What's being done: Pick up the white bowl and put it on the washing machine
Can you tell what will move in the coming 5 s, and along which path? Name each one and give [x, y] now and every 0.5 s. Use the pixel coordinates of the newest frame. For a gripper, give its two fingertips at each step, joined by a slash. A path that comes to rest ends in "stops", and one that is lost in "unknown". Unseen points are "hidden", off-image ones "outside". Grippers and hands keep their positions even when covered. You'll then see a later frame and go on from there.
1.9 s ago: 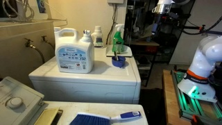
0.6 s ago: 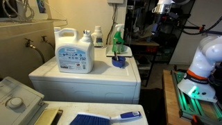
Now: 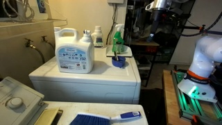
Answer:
gripper: [149, 41]/[150, 41] [142, 51]/[147, 56] [139, 54]/[142, 58] [134, 79]/[131, 91] [122, 108]/outside [120, 116]/outside outside outside outside outside outside

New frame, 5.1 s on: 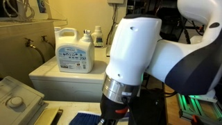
white bowl: hidden [81, 123] [84, 97] [106, 85] [105, 73] [108, 60] [110, 50] [108, 40] [100, 41] [96, 48] [96, 52]
gripper: outside [97, 119]/[96, 120] [101, 89]/[100, 89] [120, 83]/[119, 83] [116, 71]/[115, 71] [119, 63]/[118, 63] [121, 51]/[120, 51] [117, 43]/[116, 42] [103, 44]/[102, 43] [102, 50]/[101, 50] [103, 52]/[100, 51]

